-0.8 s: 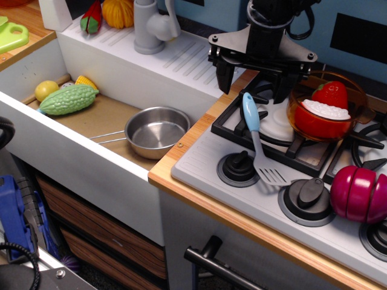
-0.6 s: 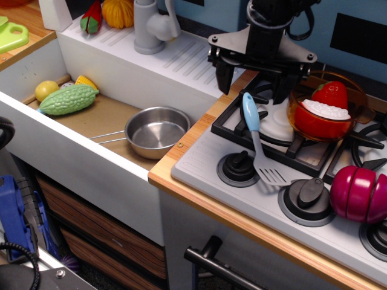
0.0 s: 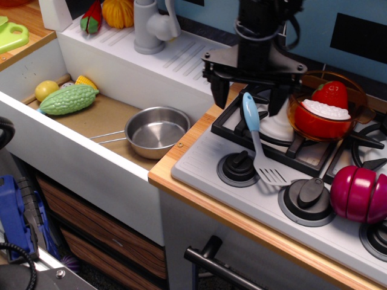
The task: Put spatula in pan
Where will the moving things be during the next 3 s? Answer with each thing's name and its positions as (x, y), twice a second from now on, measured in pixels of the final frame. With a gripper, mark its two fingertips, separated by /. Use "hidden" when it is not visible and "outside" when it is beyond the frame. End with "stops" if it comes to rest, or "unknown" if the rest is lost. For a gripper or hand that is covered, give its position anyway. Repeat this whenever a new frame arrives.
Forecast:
grey spatula with blue handle: (261, 145) (261, 145) (261, 145) (229, 131) (189, 109) (149, 84) (147, 93)
black robot gripper: (221, 109)/(272, 116) (222, 111)/(268, 118) (228, 118)/(262, 123) (213, 107)/(236, 111) (188, 89)/(202, 93) (155, 69)/(167, 75) (156, 79)/(167, 84)

